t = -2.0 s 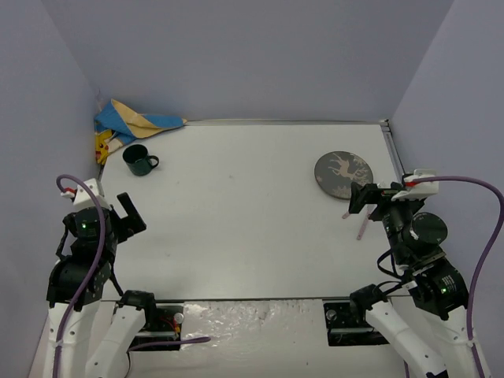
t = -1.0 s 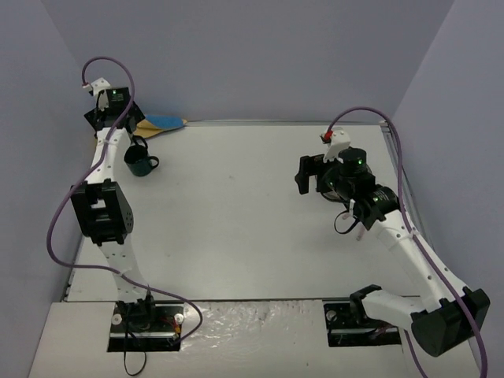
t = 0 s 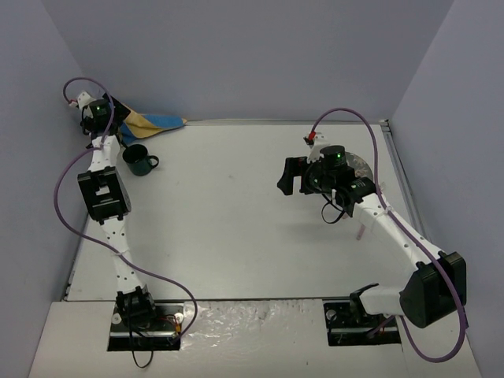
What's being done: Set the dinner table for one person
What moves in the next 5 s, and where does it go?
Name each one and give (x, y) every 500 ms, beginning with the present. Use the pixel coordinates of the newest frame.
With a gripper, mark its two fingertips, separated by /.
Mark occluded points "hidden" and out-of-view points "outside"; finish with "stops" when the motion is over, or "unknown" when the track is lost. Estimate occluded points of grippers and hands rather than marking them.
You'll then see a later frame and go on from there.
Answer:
blue and yellow Pikachu placemat: (128, 128) (128, 128) (127, 123) (135, 107) (171, 89) (239, 147) (223, 225) (218, 236) stops
robot's left gripper: (109, 124)/(123, 106) (120, 133)/(130, 118) (121, 107)/(121, 107) (124, 79)/(124, 79) (172, 50)/(172, 50) (238, 123)/(238, 123) (198, 226)/(198, 226) (178, 262)/(192, 247) (160, 247)/(183, 232) (165, 203)/(194, 197) (196, 181)/(220, 182)
robot's right gripper: (277, 185)/(301, 181) (276, 188)/(299, 185) (276, 188)/(299, 185) (275, 187)/(298, 182) (284, 184)/(308, 174) (299, 197)/(324, 185) (288, 209)/(310, 201) (268, 212)/(292, 209) (258, 208)/(278, 206) (265, 204)/(269, 204) (280, 210)/(280, 210)

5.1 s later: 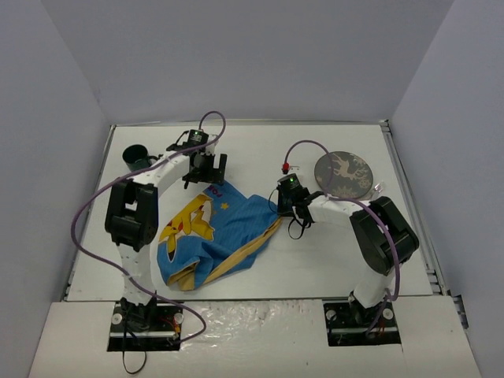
blue and yellow Pikachu placemat: (216, 235) (216, 235) (216, 235) (225, 217) (232, 186) (221, 157) (187, 188) (205, 218) (217, 220) (219, 215) (221, 215)
robot's left gripper: (202, 180)/(225, 182) (210, 178)/(226, 183) (219, 181)/(228, 184) (224, 181)/(224, 181) (188, 115)/(188, 115) (146, 110)/(146, 110) (122, 109)/(122, 109) (193, 150)/(193, 150) (216, 133)/(216, 133) (229, 136)/(231, 137) (187, 122)/(214, 122)
robot's right gripper: (280, 210)/(280, 210) (280, 213)/(280, 213) (282, 214)/(282, 214) (286, 208)/(286, 208) (302, 153)/(302, 153) (301, 145)/(301, 145) (282, 156)/(282, 156) (275, 191)/(275, 191) (286, 184)/(286, 184) (295, 190)/(296, 190) (292, 182)/(307, 183)

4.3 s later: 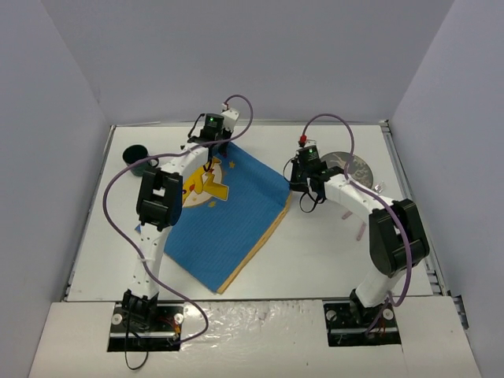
robot's left gripper: (226, 139)/(226, 139) (214, 123)/(233, 128) (167, 172)/(195, 167) (164, 218)/(189, 209) (160, 216)/(183, 206) (156, 213)/(179, 203) (128, 185)/(157, 175) (133, 218)/(163, 211) (150, 224)/(179, 221) (145, 223)/(175, 220) (143, 223)/(172, 219)
robot's right gripper: (291, 185)/(291, 185) (296, 191)/(307, 192) (280, 189)/(296, 187) (273, 207)/(289, 205) (275, 207)/(290, 207) (277, 210)/(293, 211) (310, 164)/(334, 176) (326, 189)/(340, 209) (325, 189)/(331, 209) (338, 180)/(339, 197) (339, 188)/(339, 190)

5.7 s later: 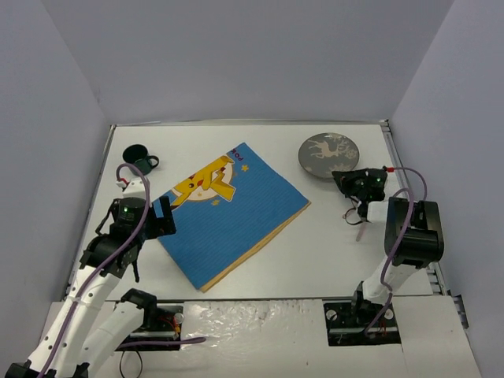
grey reindeer plate: (328, 156) (250, 167) (227, 187) (226, 206) (227, 211) stops
dark green mug: (139, 160) (139, 160) (139, 160) (139, 160) (139, 160) (139, 160) (139, 160) (139, 160) (139, 160) (139, 160) (152, 155)
robot's left gripper: (141, 223)/(170, 219) (137, 224)/(166, 217) (135, 224)/(165, 217) (135, 224)/(164, 217) (135, 224)/(164, 217) (129, 211)/(156, 196) (111, 161)/(134, 146) (117, 156)/(132, 151) (124, 156)/(132, 153) (126, 157)/(131, 155) (130, 157)/(130, 157)
robot's right gripper: (332, 173)/(332, 173) (267, 170)/(267, 171) (247, 197)/(247, 198) (247, 214)/(247, 215) (245, 219)/(249, 222) (262, 207)/(282, 210) (275, 186)/(297, 185) (278, 195)/(300, 194) stops

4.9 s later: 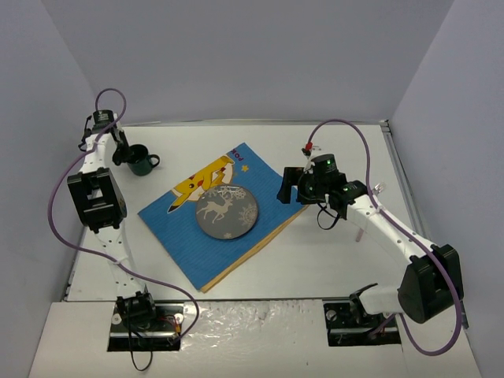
dark green mug: (140, 160) (186, 143) (230, 143) (241, 149) stops
pink-handled knife: (368, 214) (368, 214) (368, 214) hidden hidden hidden (368, 214) (368, 214) (368, 214) (332, 203) (291, 190)
robot's left gripper: (129, 158)/(130, 158) (159, 134)/(159, 134) (220, 139)/(220, 139) (232, 146)/(232, 146) (234, 146)/(235, 146) (229, 145)/(242, 144) (214, 135)/(239, 132) (168, 192)/(197, 190) (148, 213)/(178, 212) stops
robot's right gripper: (278, 196)/(300, 196) (281, 197)/(303, 197) (283, 199)/(305, 200) (287, 204)/(309, 204) (288, 205)/(311, 206) (290, 205)/(312, 206) (324, 194)/(347, 203) (356, 209)/(372, 221) (360, 219)/(366, 224) (363, 218)/(364, 219) (295, 183)/(297, 183)

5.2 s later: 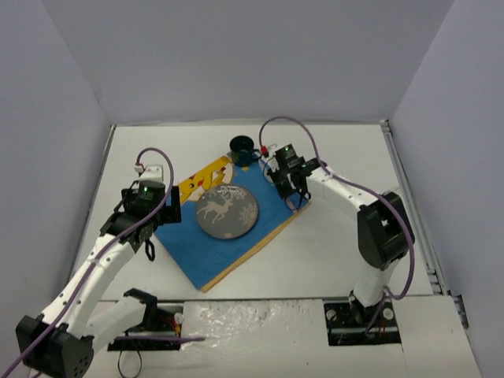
pink-handled fork: (373, 198) (373, 198) (373, 198) (373, 198) (373, 198) (373, 198) (373, 198) (371, 198) (336, 183) (257, 187) (195, 240)
robot's left gripper: (143, 212)/(173, 209) (140, 211)/(170, 209) (138, 212)/(168, 208) (137, 212)/(167, 208) (137, 212)/(167, 208) (136, 212)/(166, 208) (135, 212)/(165, 207) (134, 211)/(164, 207) (125, 213)/(157, 207) (103, 219)/(138, 209) (93, 226)/(129, 215)
robot's right gripper: (281, 193)/(282, 192) (273, 199)/(274, 198) (273, 198)/(274, 197) (274, 198)/(275, 197) (270, 191)/(286, 182) (339, 182)/(361, 192) (354, 193)/(370, 205) (364, 197)/(366, 199) (345, 184)/(346, 185) (231, 192)/(232, 191) (194, 247)/(195, 246)

